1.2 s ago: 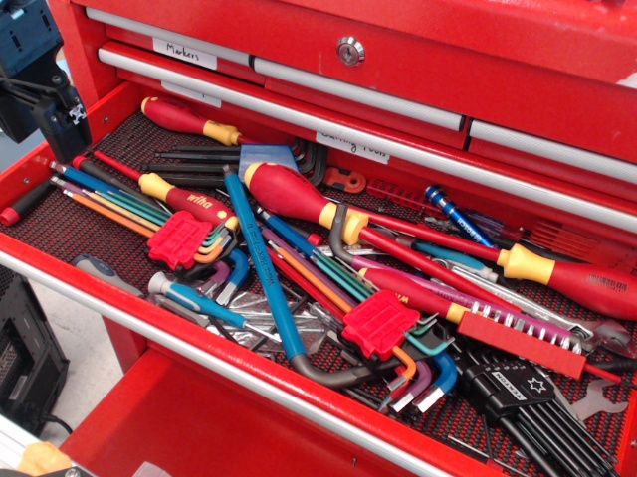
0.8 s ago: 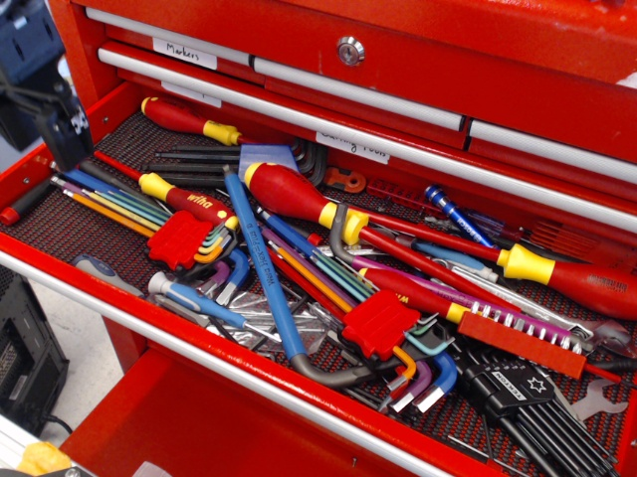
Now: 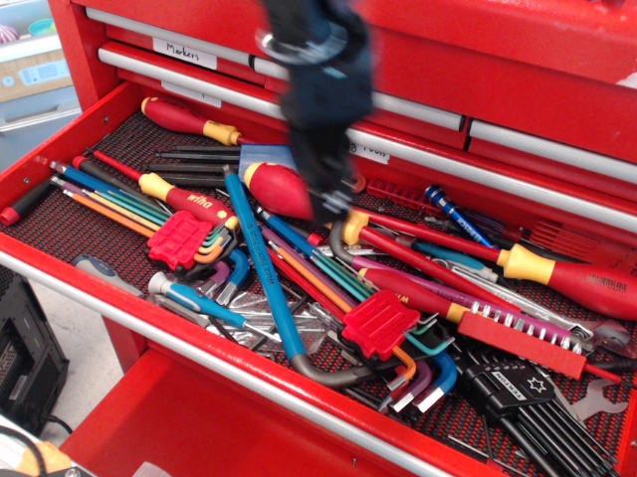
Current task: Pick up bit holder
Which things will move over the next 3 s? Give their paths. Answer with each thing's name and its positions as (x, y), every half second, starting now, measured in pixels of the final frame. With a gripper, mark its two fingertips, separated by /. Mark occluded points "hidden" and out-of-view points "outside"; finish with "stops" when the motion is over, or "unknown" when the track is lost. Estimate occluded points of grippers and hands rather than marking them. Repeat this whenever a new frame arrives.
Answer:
red bit holder: (523, 340) (523, 340) (523, 340) (524, 340) (524, 343) (520, 348) (511, 347)
black robot gripper: (332, 226)/(314, 190) (507, 311)/(481, 263) (547, 352)/(523, 310) (548, 370)/(528, 331) (544, 379)/(530, 338) (540, 384)/(529, 344) (535, 376)/(527, 344)

